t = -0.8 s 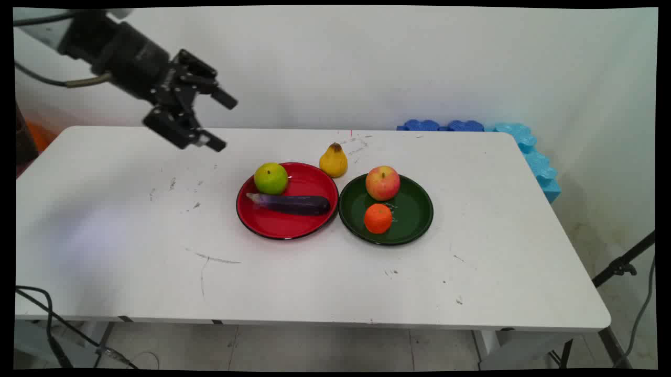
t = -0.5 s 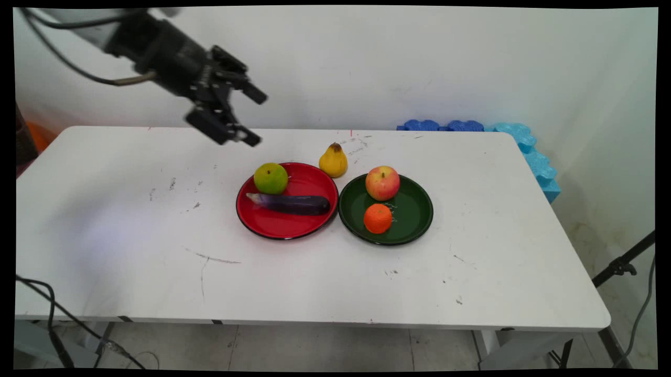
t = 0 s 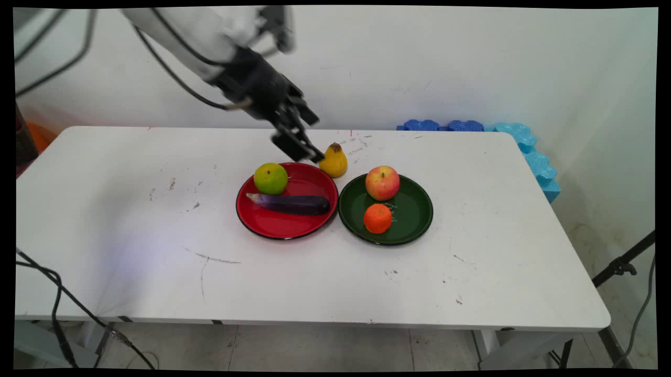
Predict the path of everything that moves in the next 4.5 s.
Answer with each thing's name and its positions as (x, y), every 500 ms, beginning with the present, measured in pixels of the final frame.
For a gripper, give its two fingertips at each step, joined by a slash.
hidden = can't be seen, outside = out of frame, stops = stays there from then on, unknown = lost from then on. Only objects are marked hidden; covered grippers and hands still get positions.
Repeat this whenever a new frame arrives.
orange tangerine: (377, 218) (377, 218) (377, 218) (377, 218) (377, 216) (374, 206) (368, 194) (354, 201) (334, 220) (319, 236)
black robot gripper: (321, 158)/(317, 120) (348, 182)/(339, 150) (375, 206)/(361, 180) (385, 215)/(367, 194) (390, 219)/(371, 204) (387, 208)/(368, 196) (381, 197)/(364, 184) (364, 208)/(353, 190) (340, 231)/(335, 208) (322, 249)/(322, 223)

